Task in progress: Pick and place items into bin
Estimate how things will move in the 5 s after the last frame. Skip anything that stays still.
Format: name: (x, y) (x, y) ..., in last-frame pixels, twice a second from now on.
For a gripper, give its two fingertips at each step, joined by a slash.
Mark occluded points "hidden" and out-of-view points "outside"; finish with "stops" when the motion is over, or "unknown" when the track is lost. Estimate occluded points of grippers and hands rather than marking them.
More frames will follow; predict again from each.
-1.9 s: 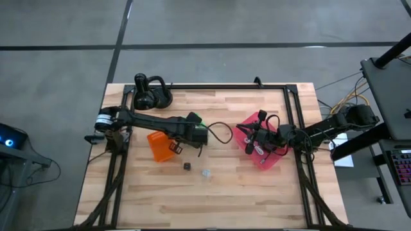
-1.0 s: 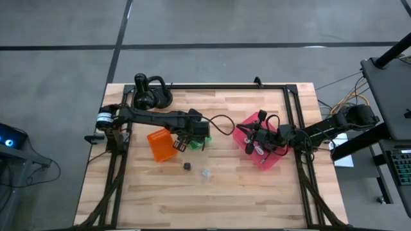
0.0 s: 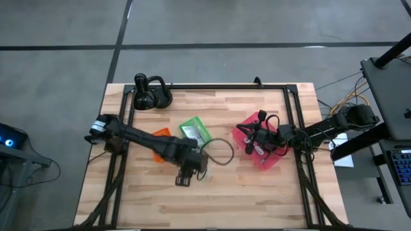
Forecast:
robot's left gripper: (195, 160)/(193, 169) (193, 165)/(192, 173) (190, 158)/(190, 166) (190, 158)/(190, 168) (191, 160)/(191, 171) (190, 161)/(190, 172) (191, 162)/(190, 170) (183, 163)/(182, 168) (175, 148)/(175, 154) (168, 148)/(169, 153) (168, 143)/(170, 155)

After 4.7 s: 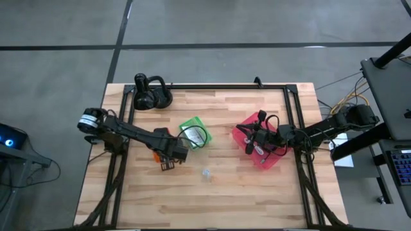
robot's left gripper: (168, 147)/(169, 154) (166, 141)/(169, 153) (204, 152)/(203, 166) (210, 161)/(207, 174) (210, 164)/(207, 176) (213, 164)/(209, 176) (214, 165)/(209, 177) (214, 166)/(210, 176) (212, 171)/(209, 176) (204, 166)/(203, 171) (187, 148)/(187, 154)

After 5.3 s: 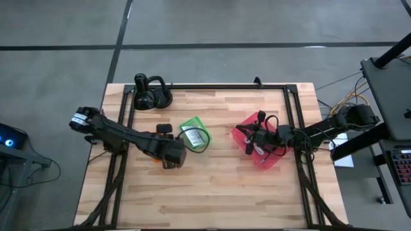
robot's left gripper: (175, 141)/(176, 147) (160, 136)/(162, 141) (162, 135)/(166, 144) (186, 130)/(188, 140) (199, 126)/(199, 129) (183, 127)/(183, 127) (168, 128)/(168, 128) (163, 134)/(163, 134) stops
robot's right gripper: (235, 126)/(235, 126) (236, 126)/(236, 126) (236, 126)/(236, 126) (236, 126)/(236, 126) (235, 126)/(235, 126) (235, 128)/(235, 128) (235, 130)/(235, 130) (236, 131)/(236, 131) (236, 134)/(236, 134) (249, 132)/(249, 132) (257, 132)/(257, 132)

